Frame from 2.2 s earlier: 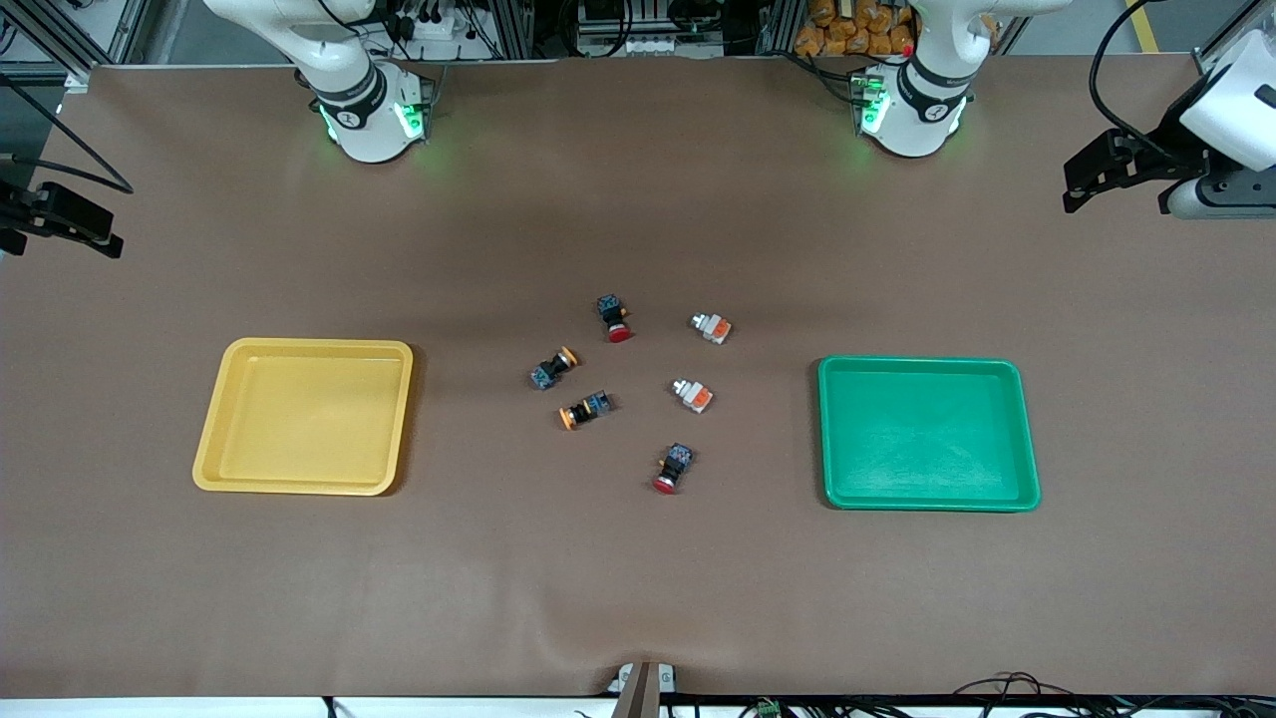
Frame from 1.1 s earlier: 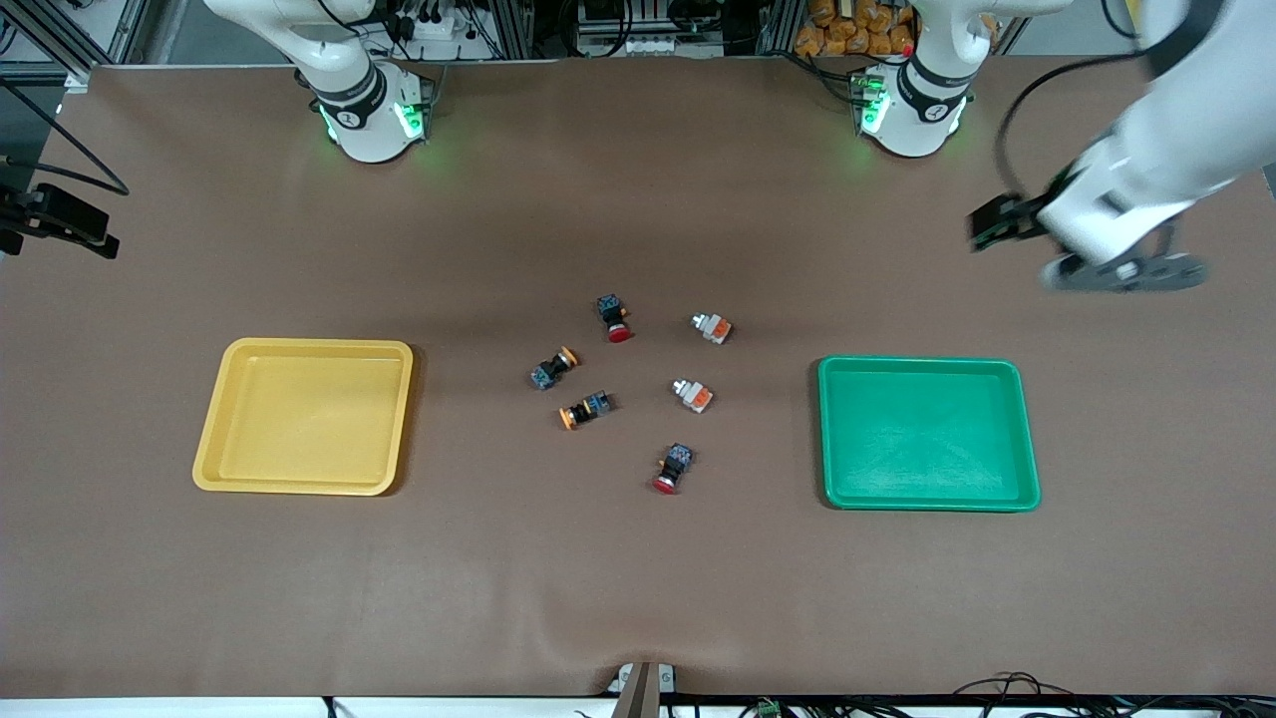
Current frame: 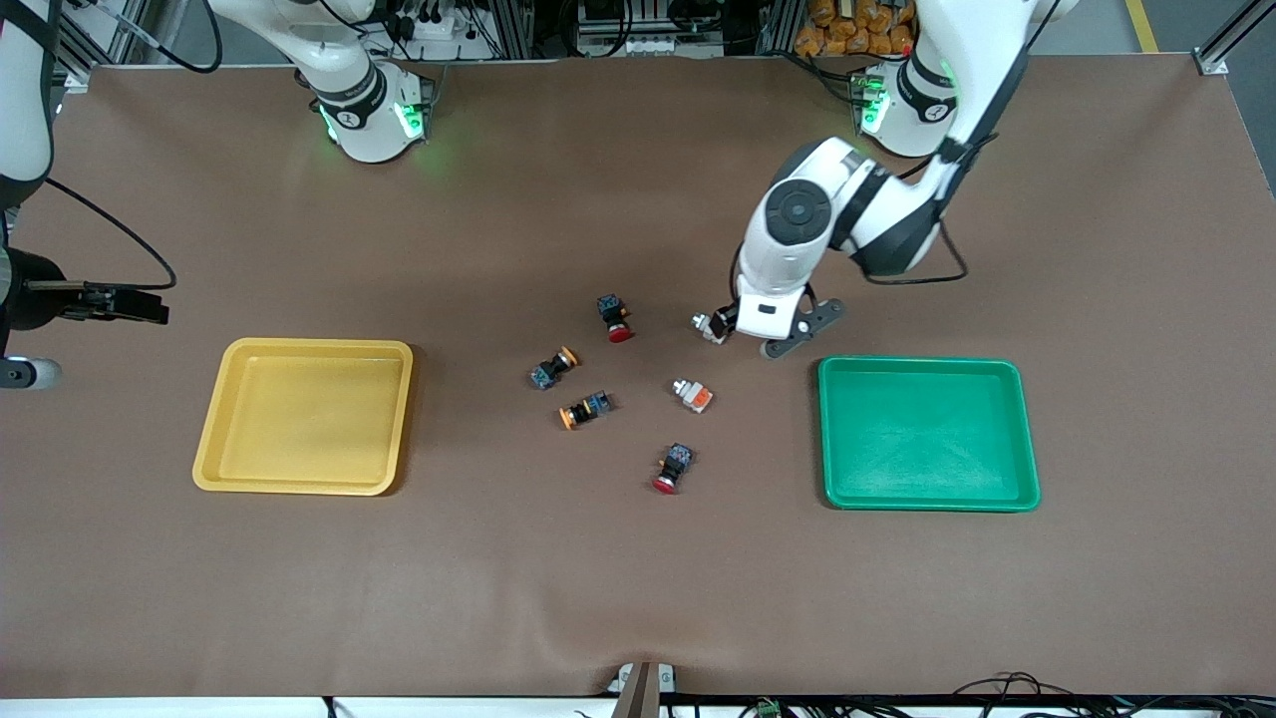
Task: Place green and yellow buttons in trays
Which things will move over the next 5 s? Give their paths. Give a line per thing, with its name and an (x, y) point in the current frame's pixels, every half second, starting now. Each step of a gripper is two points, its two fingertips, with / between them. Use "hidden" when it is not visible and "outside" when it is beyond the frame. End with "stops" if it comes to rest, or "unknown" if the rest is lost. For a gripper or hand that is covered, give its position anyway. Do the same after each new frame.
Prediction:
white and orange button: (712, 327) hidden hidden hidden hidden (965, 419) hidden (963, 433) stops
yellow-capped black button: (554, 367) (554, 367) (554, 367) (554, 367) (554, 367) (554, 367) (552, 368) (511, 366) (373, 366) (251, 389) (274, 400)
robot's left gripper: (727, 332)/(771, 302) (701, 339)/(732, 302) (705, 342)/(725, 316) (746, 375)/(762, 359) (913, 416)/(934, 404) (957, 438)/(986, 425) (900, 443)/(947, 417) (741, 418)/(781, 384) (678, 408)/(712, 373) (685, 405)/(701, 388) (737, 432)/(754, 415)
robot's right gripper: (89, 312)/(164, 316) (96, 312)/(170, 319) (226, 343)/(283, 364) (336, 345)/(384, 381) (459, 352)/(497, 392) (521, 356)/(557, 391) (537, 369)/(555, 386) (508, 372)/(524, 386) (356, 374)/(378, 385) (225, 400)/(246, 404) (261, 409)/(282, 413)

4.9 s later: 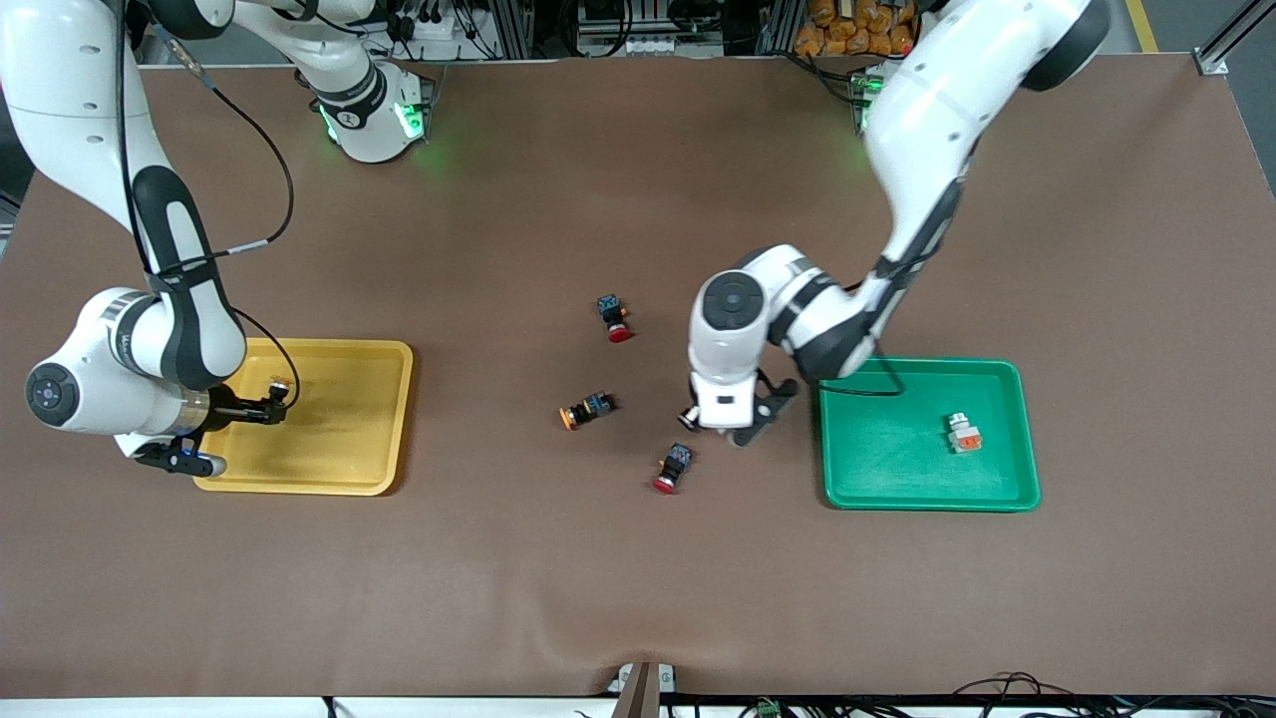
white and orange button: hidden hidden (947, 447) (945, 449) (915, 443) (886, 436) (877, 433) stops
yellow-capped black button: (584, 411) (584, 411) (584, 411) (584, 411) (584, 411) (584, 411) (584, 411) (580, 413) (552, 423) (427, 415) (340, 413)
robot's left gripper: (707, 426)/(723, 409) (863, 439)/(883, 423) (930, 451)/(951, 439) (931, 455)/(952, 445) (904, 449)/(925, 440) (874, 442)/(895, 434) (855, 442)/(891, 431) (881, 443)/(936, 425) (905, 431)/(964, 407) (955, 415)/(1018, 383) (964, 370)/(1036, 344)
robot's right gripper: (262, 409)/(281, 413) (244, 406)/(287, 415) (252, 394)/(297, 405) (308, 380)/(353, 401) (431, 359)/(473, 394) (524, 366)/(553, 410) (565, 384)/(588, 428) (580, 396)/(597, 428) (559, 416)/(569, 430) (423, 408)/(439, 420) (329, 416)/(346, 422)

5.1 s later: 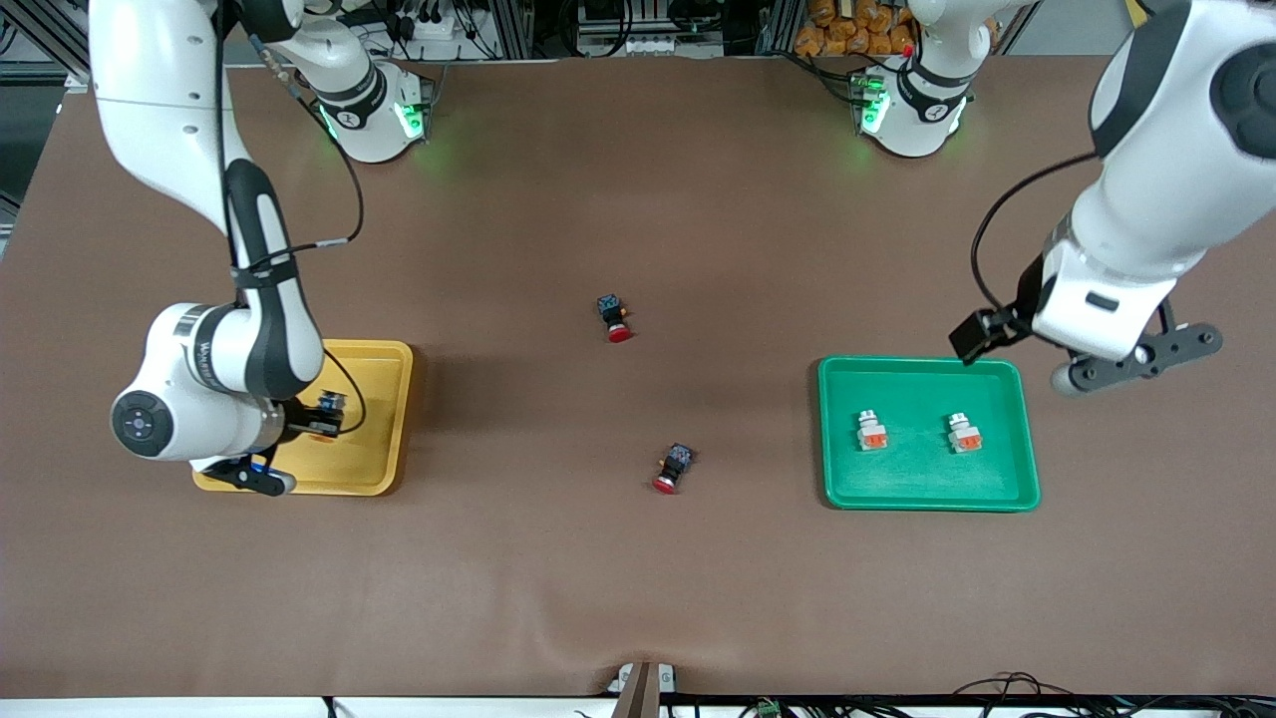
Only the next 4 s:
robot's left gripper: (968, 360)/(1043, 336) (1010, 319)/(1097, 308) (1078, 259)/(1164, 249) (1091, 230)/(1176, 218) (1093, 228)/(1178, 215) (1093, 227)/(1178, 215) (1083, 227)/(1169, 216) (1072, 225)/(1158, 215) (1073, 223)/(1159, 213)
robot's right gripper: (321, 413)/(338, 418) (323, 411)/(341, 416) (312, 417)/(362, 428) (219, 439)/(278, 449) (104, 408)/(162, 415) outside/(81, 268) (4, 245)/(90, 241) (29, 230)/(113, 225) (41, 233)/(125, 224)

